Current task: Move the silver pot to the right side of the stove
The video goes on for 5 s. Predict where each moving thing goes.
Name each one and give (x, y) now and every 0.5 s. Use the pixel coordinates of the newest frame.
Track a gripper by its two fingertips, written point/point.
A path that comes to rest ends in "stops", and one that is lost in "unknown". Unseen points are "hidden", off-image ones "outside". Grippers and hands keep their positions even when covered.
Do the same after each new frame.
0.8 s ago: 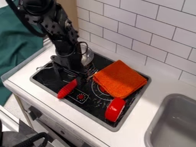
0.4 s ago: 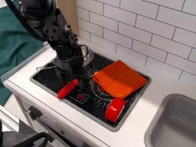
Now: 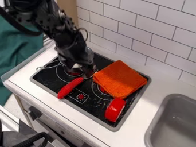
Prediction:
silver pot with wire handle: (75, 59) (75, 59) (75, 59) (75, 59) (75, 58) (76, 56) (85, 49) (94, 52) (100, 63) (106, 68) (112, 72)
black robot gripper: (68, 69)/(88, 77) (62, 58)/(80, 65) (55, 46)/(72, 52) (51, 48)/(67, 53) (53, 57)/(64, 60) (59, 58)/(64, 60) (69, 50)/(73, 52) (78, 54)/(82, 56) (83, 65)/(87, 67) (89, 68)/(93, 70) (95, 72)/(99, 73)

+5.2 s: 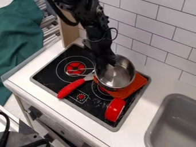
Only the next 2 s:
silver pot with wire handle: (114, 73) (121, 75) (123, 77) stops
black robot gripper: (97, 73)/(101, 75) (104, 73)/(108, 76) (99, 70)/(112, 78) (95, 64)/(111, 72) (91, 58)/(111, 67)

